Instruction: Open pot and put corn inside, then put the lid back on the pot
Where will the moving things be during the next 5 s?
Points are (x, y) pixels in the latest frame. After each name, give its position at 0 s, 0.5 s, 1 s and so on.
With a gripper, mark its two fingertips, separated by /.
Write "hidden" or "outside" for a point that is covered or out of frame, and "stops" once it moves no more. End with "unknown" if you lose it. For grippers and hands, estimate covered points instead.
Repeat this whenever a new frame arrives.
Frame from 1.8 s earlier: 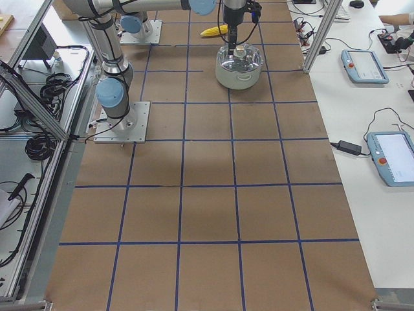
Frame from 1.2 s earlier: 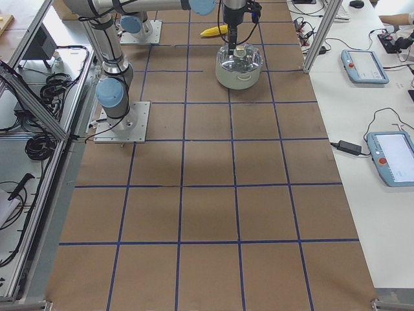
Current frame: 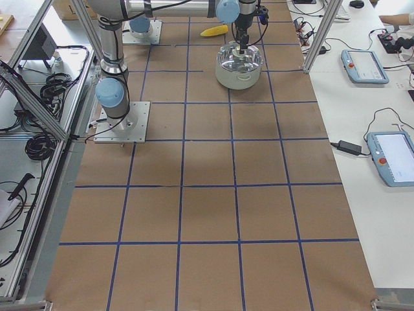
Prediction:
glass pot lid: (240, 56) (240, 56) (240, 56) (240, 56) (240, 56) (240, 56) (240, 56) (240, 56) (240, 56) (240, 55) (233, 49)
robot's left gripper: (227, 2)/(229, 9) (221, 5)/(226, 13) (221, 9)/(226, 18) (220, 15)/(225, 23) (219, 20)/(224, 28) (218, 23)/(223, 32) (219, 26)/(223, 34) (220, 29)/(222, 33) (223, 24)/(225, 27) (230, 17)/(231, 18) (232, 5)/(233, 7)
robot's right gripper: (239, 41)/(243, 54) (242, 44)/(248, 55) (242, 44)/(247, 56) (243, 42)/(244, 54) (244, 44)/(245, 55) (244, 46)/(245, 56) (242, 46)/(244, 56) (241, 47)/(243, 56) (242, 49)/(243, 55) (242, 46)/(244, 52) (244, 31)/(245, 36)

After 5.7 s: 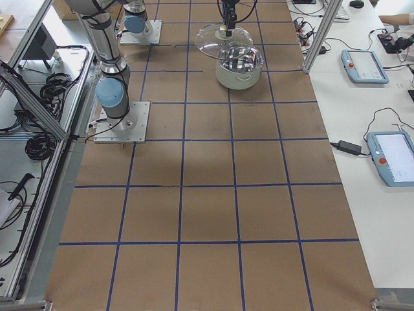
glass pot lid: (224, 41) (218, 47) (212, 52) (210, 55) (210, 55) (214, 56) (222, 59) (229, 58) (234, 57) (237, 56) (239, 56)
yellow corn cob: hidden hidden (240, 40) (240, 48) (241, 64) stops
robot's left gripper: outside (237, 12)/(239, 14) (245, 33)/(247, 35) (246, 39)/(250, 44) (246, 34)/(253, 43) (252, 18)/(257, 27) outside/(247, 6) outside outside outside outside
robot's right gripper: (223, 31)/(224, 38) (212, 44)/(213, 50) (212, 44)/(214, 51) (212, 44)/(214, 50) (212, 44)/(214, 50) (217, 45)/(218, 52) (223, 49)/(225, 55) (229, 49)/(231, 55) (234, 46)/(237, 52) (238, 46)/(241, 52) (242, 46)/(244, 52)

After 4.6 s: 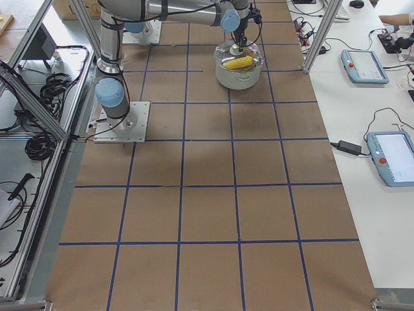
robot's right gripper: (239, 46)/(242, 52) (242, 46)/(245, 52) (242, 47)/(245, 52) (242, 47)/(245, 53) (242, 48)/(245, 54) (241, 46)/(246, 54) (242, 42)/(247, 52) (251, 35)/(256, 46) (239, 37)/(243, 50) (213, 41)/(216, 55) (211, 39)/(214, 52)

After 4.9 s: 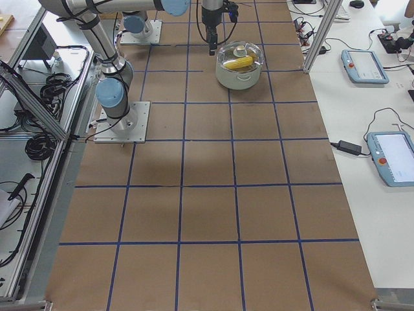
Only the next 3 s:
robot's right gripper: (210, 41)/(212, 54) (217, 39)/(221, 51) (225, 40)/(229, 53) (227, 45)/(231, 58) (222, 47)/(225, 61) stops

